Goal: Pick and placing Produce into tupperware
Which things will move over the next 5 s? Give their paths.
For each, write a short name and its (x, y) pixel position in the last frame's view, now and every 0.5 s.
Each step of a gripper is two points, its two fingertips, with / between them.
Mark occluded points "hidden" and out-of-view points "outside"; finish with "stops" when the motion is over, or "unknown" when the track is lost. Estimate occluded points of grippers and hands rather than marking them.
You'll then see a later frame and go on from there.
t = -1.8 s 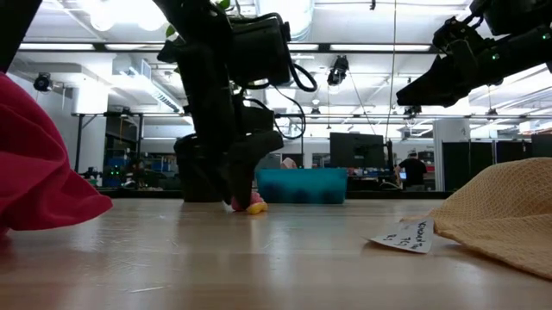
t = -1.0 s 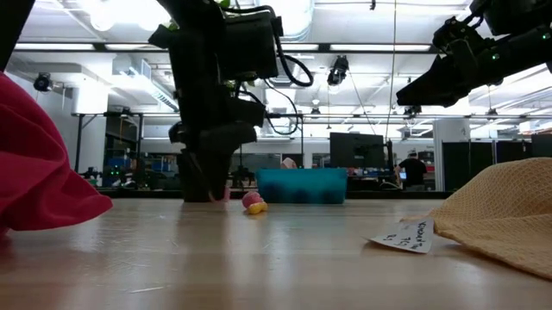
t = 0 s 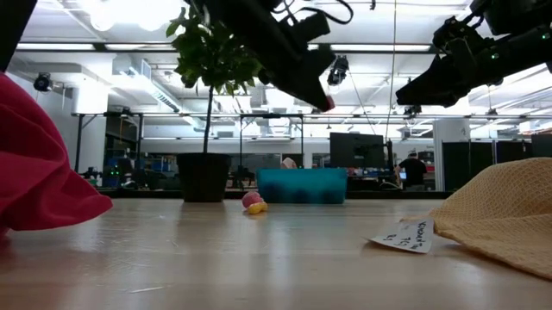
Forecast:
pink and white toy radish: (324, 104) (324, 120) (323, 136) (323, 149) (324, 155) hidden hidden hidden hidden hidden hidden
robot's left gripper: (323, 105)/(324, 106) (308, 113)/(310, 113) (320, 139)/(321, 141) (321, 148)/(324, 150) (324, 148)/(327, 152) (323, 141)/(332, 151) (307, 132)/(307, 145) (268, 168)/(256, 178) (260, 184)/(248, 192) (259, 199)/(248, 208) (256, 206)/(251, 210)

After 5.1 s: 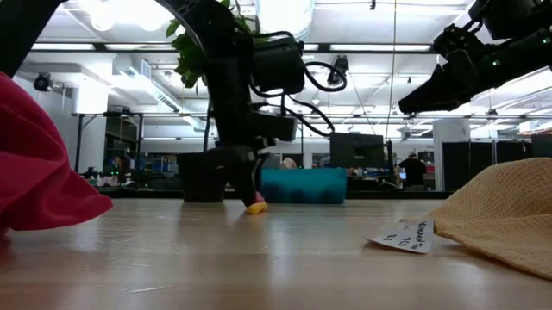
round pink toy fruit: (254, 201) (281, 177) (308, 154) (320, 140) (308, 142) (306, 143) hidden hidden hidden hidden hidden
robot's left gripper: (256, 204)/(254, 206) (271, 181)/(271, 183) (333, 141)/(333, 142) (319, 143)/(320, 144) (312, 144)/(313, 146) (309, 145)/(311, 147) (309, 141)/(316, 149) (347, 122)/(349, 123) (299, 149)/(311, 150) (263, 177)/(281, 175) (246, 202)/(264, 203)

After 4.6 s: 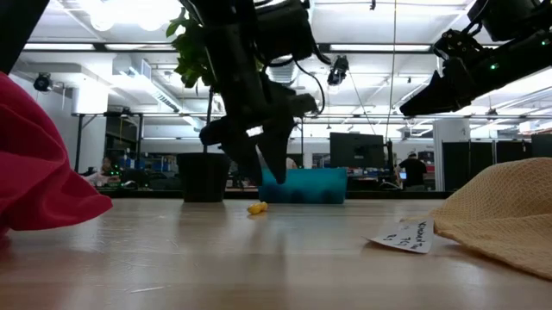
yellow toy corn: (257, 208) (256, 208) (254, 208) (267, 196) (303, 166) (328, 144) (309, 157) (304, 189) stops
robot's left gripper: (262, 182)/(280, 180) (245, 203)/(264, 203) (245, 211)/(263, 212) (253, 212)/(255, 212) (301, 184)/(301, 184) (330, 143)/(330, 143) (313, 149)/(313, 149) (314, 144)/(323, 148) (346, 65)/(347, 64) outside outside

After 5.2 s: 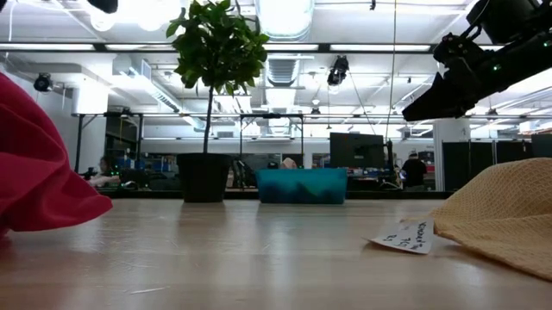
robot's left gripper: outside (124, 17)/(124, 17) (118, 42)/(118, 42) (125, 68)/(125, 68) (125, 75)/(125, 75) (125, 76)/(125, 76) (132, 74)/(132, 74) stops
robot's right gripper: (403, 115)/(406, 119) (403, 115)/(406, 119) (401, 110)/(404, 115) (417, 59)/(405, 70) (427, 83)/(427, 84) (426, 92)/(426, 92) stops

